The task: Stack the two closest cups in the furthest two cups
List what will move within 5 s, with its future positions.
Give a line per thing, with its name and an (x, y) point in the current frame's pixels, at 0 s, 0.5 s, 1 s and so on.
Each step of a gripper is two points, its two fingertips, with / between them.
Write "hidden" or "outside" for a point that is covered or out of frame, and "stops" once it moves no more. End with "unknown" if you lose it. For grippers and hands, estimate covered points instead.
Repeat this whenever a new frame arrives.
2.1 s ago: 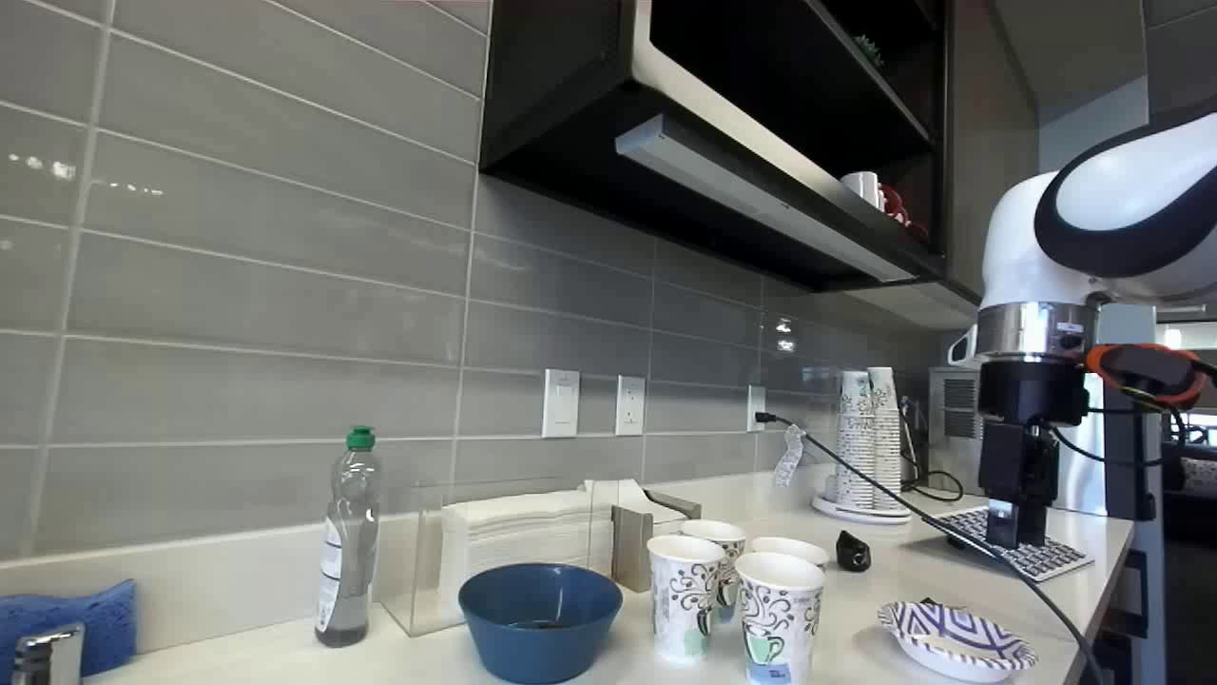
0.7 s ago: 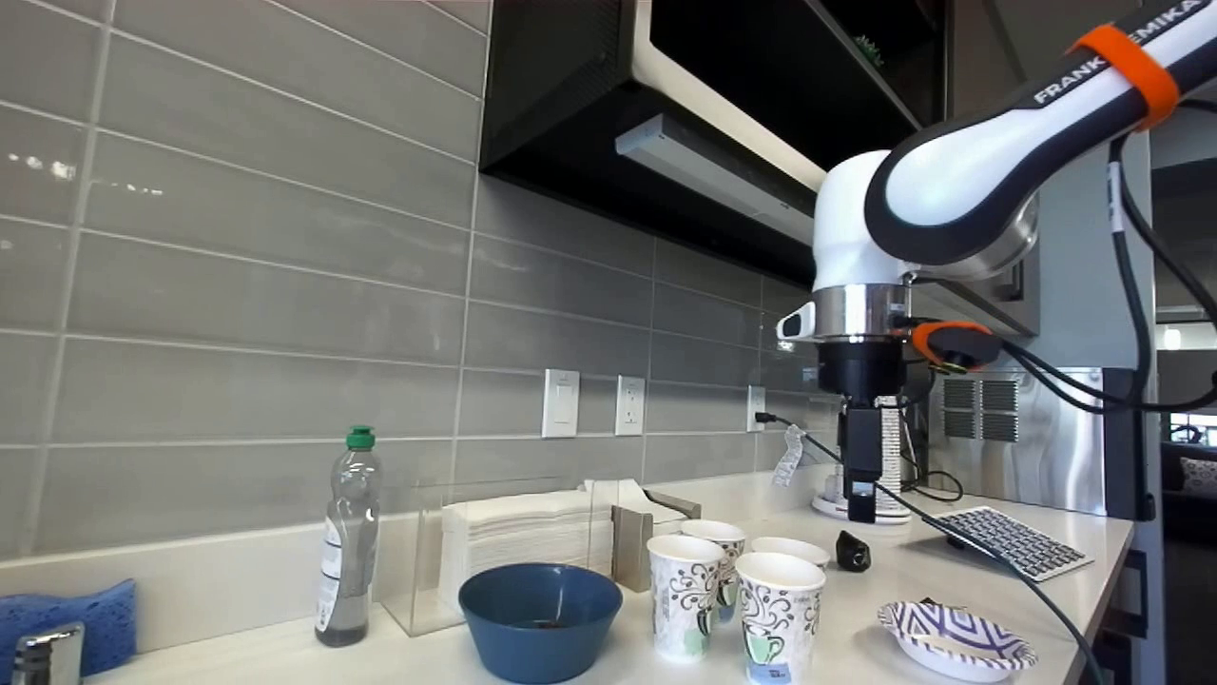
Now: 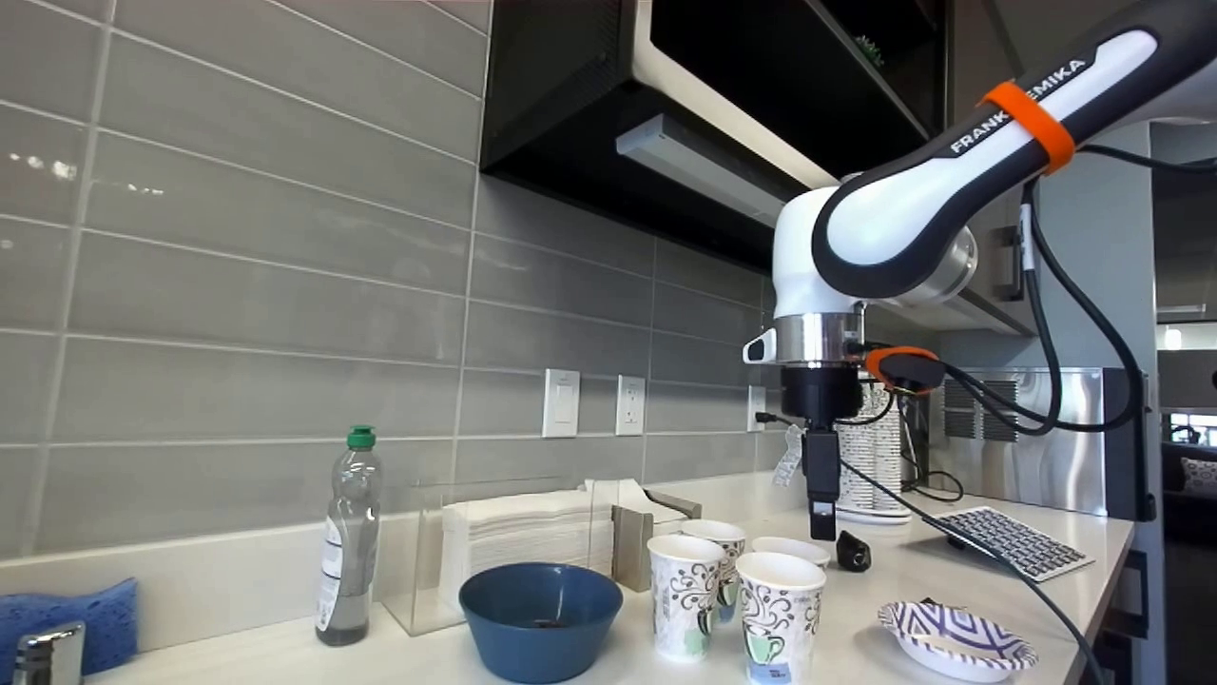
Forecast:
patterned paper cup with blue label: (778, 620) (778, 620) (778, 620) (778, 620) (778, 620) (778, 620) (779, 618) (789, 611) (815, 596) (850, 553) (812, 470)
patterned paper cup: (785, 592) (785, 592) (785, 592) (785, 592) (785, 592) (785, 592) (787, 593) (799, 589) (824, 572) (854, 532) (819, 457)
gripper: (822, 516)/(824, 539) (805, 519)/(800, 541) (796, 531)/(787, 555) (792, 536)/(781, 561) (791, 549)/(779, 575) (786, 565)/(777, 583) (784, 574)/(783, 577) (792, 566)/(792, 567) (820, 554)/(819, 555) (851, 508)/(851, 509) (817, 426)/(816, 428)

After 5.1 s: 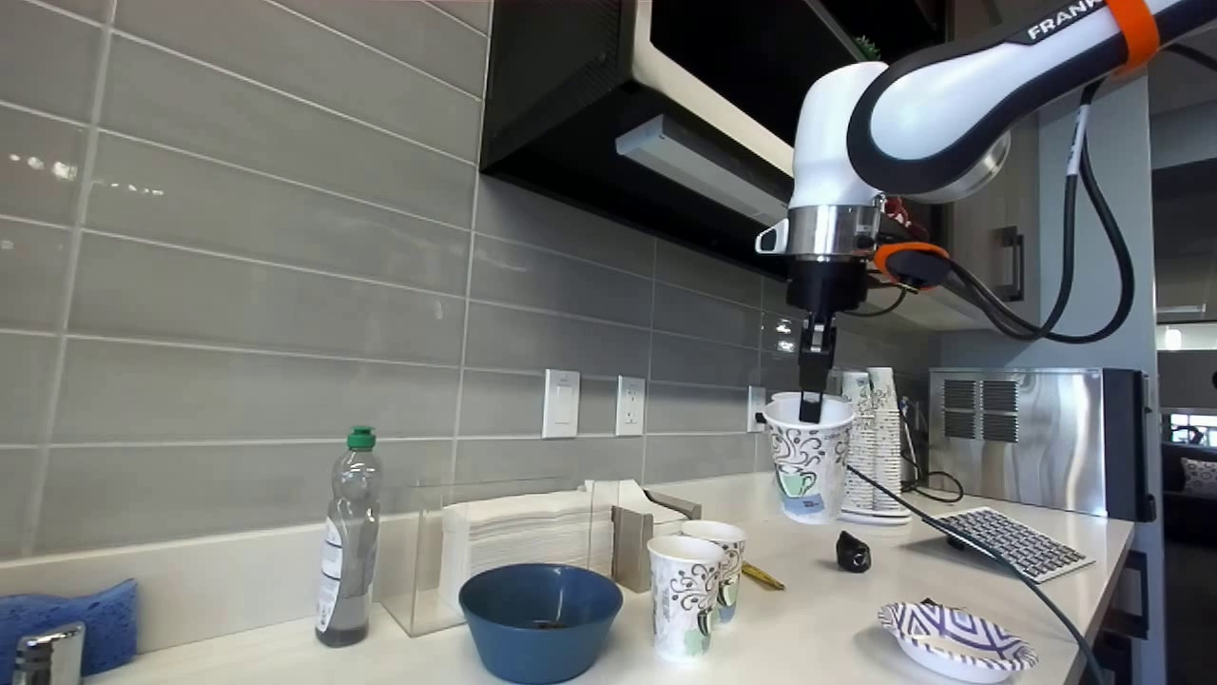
patterned paper cup with blue label: (806, 459) (761, 463) (721, 467) (706, 477) (703, 486) (701, 495) (690, 545) (684, 585) stops
patterned paper cup: (814, 447) (770, 453) (730, 460) (716, 468) (711, 478) (711, 484) stops
gripper: (811, 419)/(810, 420) (764, 412)/(763, 413) (728, 432)/(728, 433) (714, 441)/(714, 442) (711, 452)/(710, 453) stops

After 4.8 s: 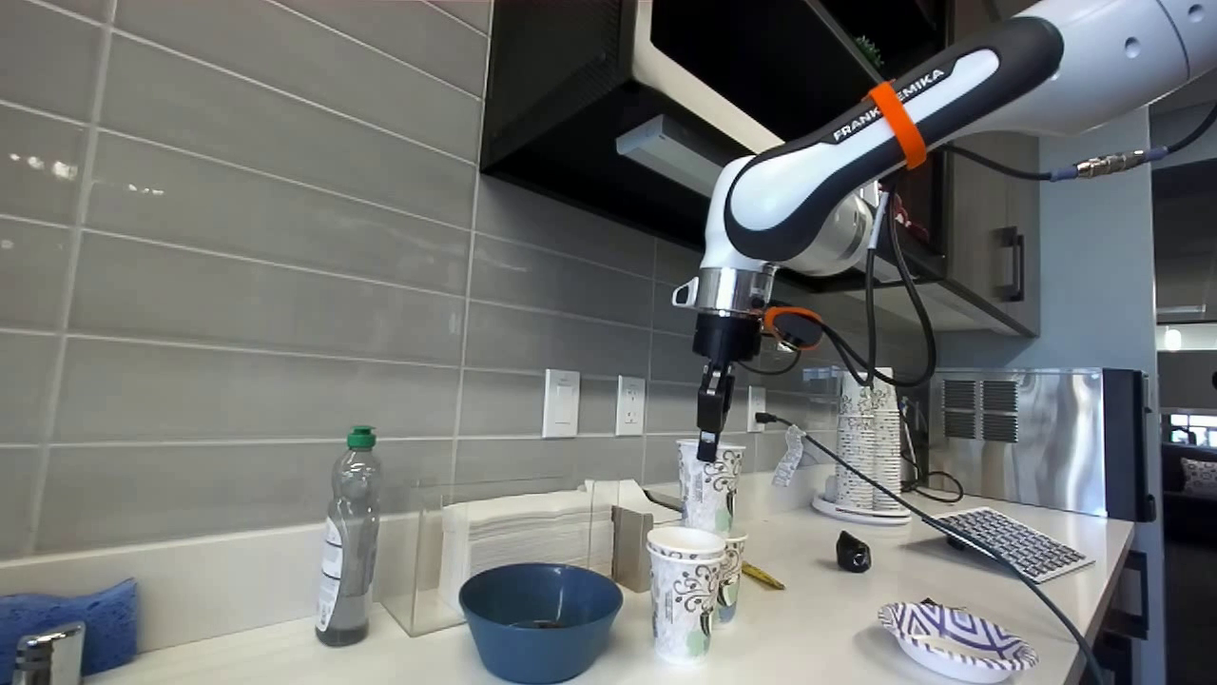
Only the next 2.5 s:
patterned paper cup: (709, 491) (712, 497) (715, 503) (716, 516) (713, 556) (713, 561)
gripper: (709, 460)/(708, 461) (710, 460)/(710, 461) (713, 461)/(712, 462) (716, 472)/(714, 476) (719, 462)/(710, 474) (731, 442)/(721, 456)

